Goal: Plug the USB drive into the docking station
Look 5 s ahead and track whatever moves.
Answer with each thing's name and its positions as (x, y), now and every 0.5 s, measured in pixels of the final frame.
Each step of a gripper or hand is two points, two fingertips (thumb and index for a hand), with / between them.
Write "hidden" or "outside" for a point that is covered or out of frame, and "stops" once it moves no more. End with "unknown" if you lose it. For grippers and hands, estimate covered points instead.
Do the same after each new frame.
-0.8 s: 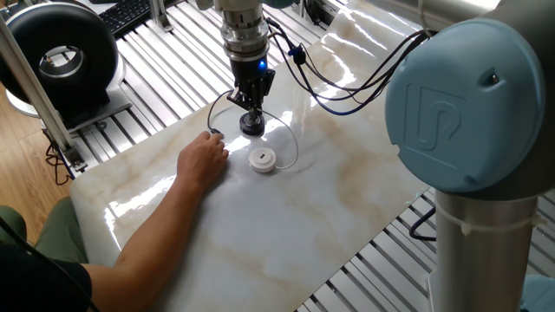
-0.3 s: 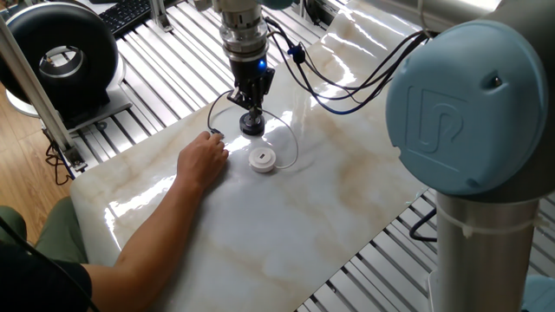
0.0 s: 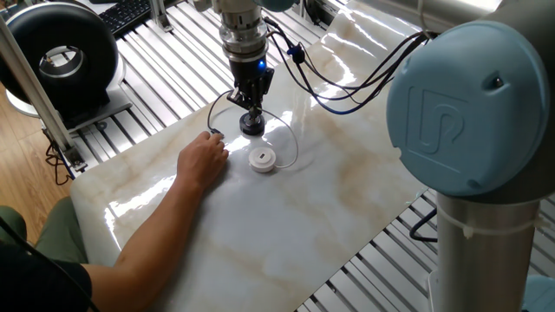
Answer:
human hand: (205, 133)/(217, 134) (205, 133)/(217, 134) (205, 133)/(217, 134) (205, 133)/(217, 134) (205, 133)/(217, 134) (205, 133)/(217, 134) (205, 133)/(217, 134) (205, 133)/(217, 134) (205, 133)/(217, 134) (204, 133)/(216, 134) (185, 138)/(194, 137)
gripper: (254, 115)/(255, 114) (255, 114)/(255, 114) (254, 115)/(254, 115) (254, 116)/(254, 115) (255, 117)/(255, 117) (255, 118)/(255, 118) (255, 118)/(255, 118) (253, 117)/(254, 117) (253, 123)/(264, 111) (259, 120)/(268, 110) (271, 104)/(272, 104)

